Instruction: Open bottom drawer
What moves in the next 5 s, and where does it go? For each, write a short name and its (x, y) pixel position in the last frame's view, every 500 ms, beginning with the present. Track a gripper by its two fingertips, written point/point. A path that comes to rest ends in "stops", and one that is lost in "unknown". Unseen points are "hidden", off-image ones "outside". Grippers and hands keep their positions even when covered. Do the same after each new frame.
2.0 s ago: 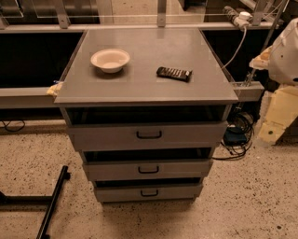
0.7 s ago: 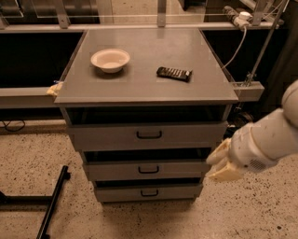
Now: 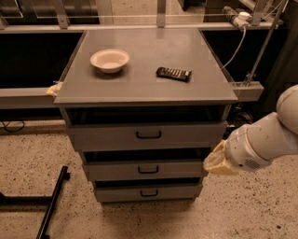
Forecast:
robot gripper with yellow fingers: (204, 163)/(205, 169) (196, 184)/(196, 189) (180, 195)/(181, 199) (171, 202)/(173, 206) (170, 208)/(171, 212) (173, 212)/(175, 216) (176, 215)/(178, 219) (176, 214)/(178, 218) (176, 212)/(177, 217) (175, 207)/(177, 211) (176, 196)/(180, 216)

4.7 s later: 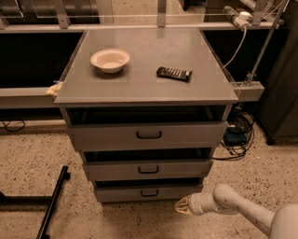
robot gripper with yellow fingers: (175, 206)/(176, 210) (176, 191)/(182, 220) (178, 184)/(184, 223) (179, 181)/(185, 221) (179, 179)/(184, 219) (180, 178)/(184, 217) (182, 178)/(185, 215) (182, 179)/(185, 216) (182, 179)/(185, 216) (181, 181)/(186, 218) (181, 185)/(188, 221)

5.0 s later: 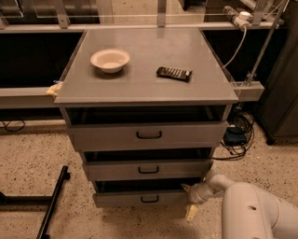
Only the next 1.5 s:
grey drawer with black handle: (149, 195) (149, 196) (149, 199) (149, 201)
robot gripper with yellow fingers: (181, 185)/(188, 221) (184, 188)/(192, 226) (186, 193)/(195, 230) (188, 196)/(197, 232)

